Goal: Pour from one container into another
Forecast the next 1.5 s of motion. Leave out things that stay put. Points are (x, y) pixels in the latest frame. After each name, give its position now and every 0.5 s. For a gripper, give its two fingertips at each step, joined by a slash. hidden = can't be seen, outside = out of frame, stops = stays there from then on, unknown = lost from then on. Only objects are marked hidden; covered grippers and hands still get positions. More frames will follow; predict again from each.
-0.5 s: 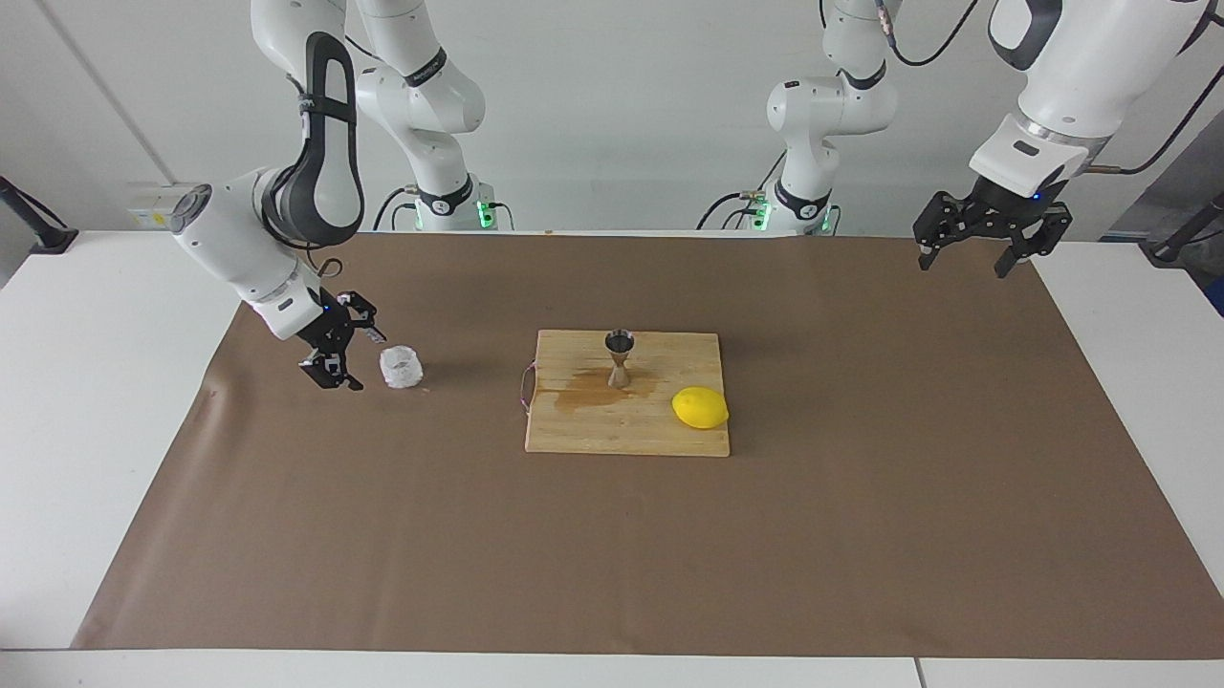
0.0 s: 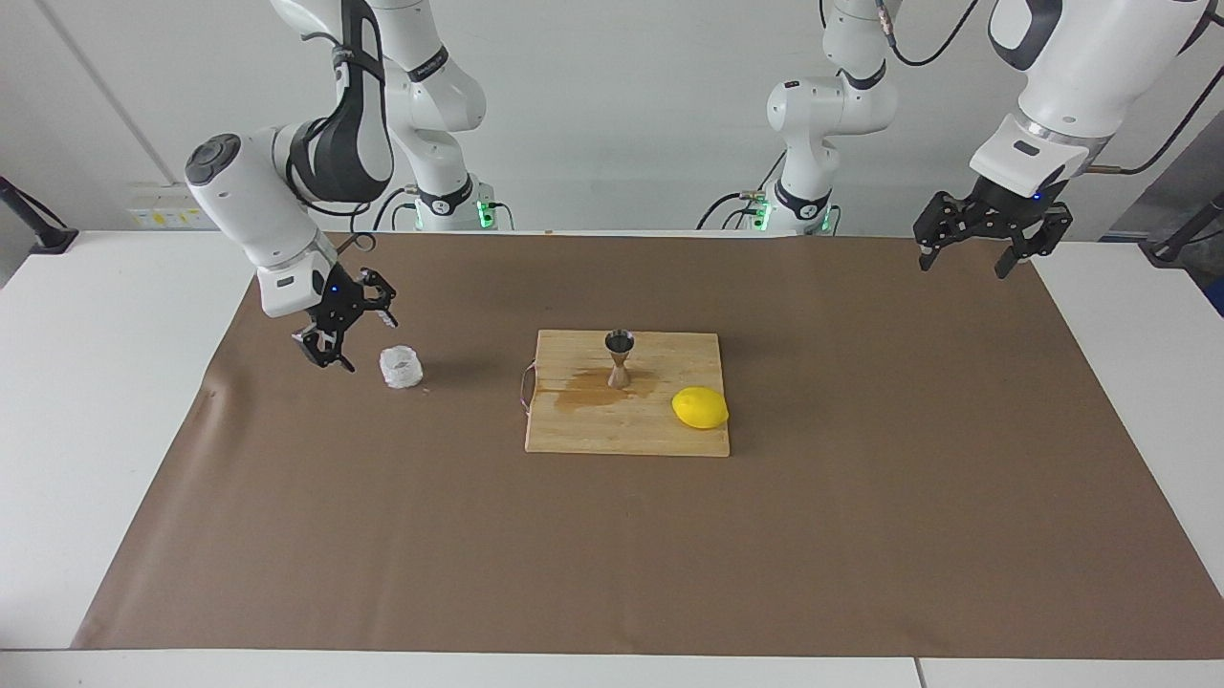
robot's right gripper: (353, 372)/(391, 330) (339, 331)/(400, 307) (315, 272)/(383, 270) (324, 245)/(392, 248)

